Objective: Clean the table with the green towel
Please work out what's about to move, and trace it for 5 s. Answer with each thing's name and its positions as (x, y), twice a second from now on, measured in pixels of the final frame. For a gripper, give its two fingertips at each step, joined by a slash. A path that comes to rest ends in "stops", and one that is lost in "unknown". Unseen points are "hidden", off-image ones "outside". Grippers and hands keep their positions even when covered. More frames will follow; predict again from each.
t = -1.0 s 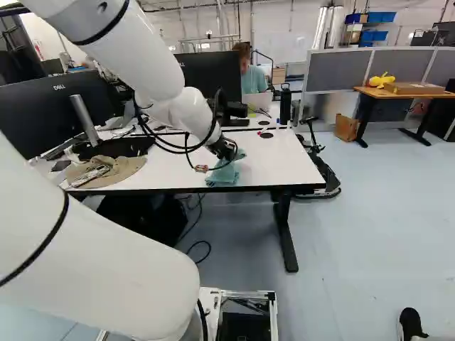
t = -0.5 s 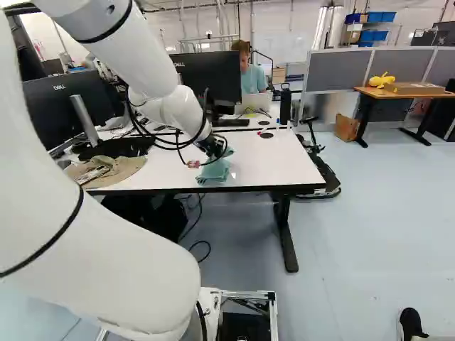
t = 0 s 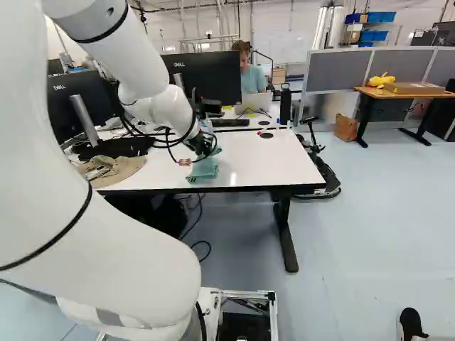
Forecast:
green towel: (204, 167) (194, 167) (184, 166) (188, 168) stops
robot's right gripper: (208, 157)/(212, 157) (197, 155)/(201, 156) (187, 154)/(191, 154) (179, 154)/(192, 154) (170, 152)/(199, 153) (173, 147)/(203, 149) (184, 147)/(214, 149) (195, 147)/(224, 151) (204, 147)/(234, 153) stops

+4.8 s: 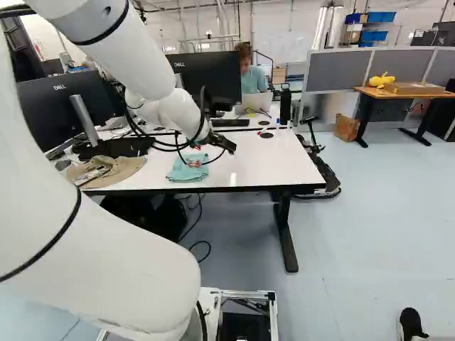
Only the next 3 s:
robot's right gripper: (205, 149)/(234, 154) (205, 152)/(234, 156) (203, 155)/(233, 158) (200, 159)/(231, 160) (197, 161)/(228, 162) stops

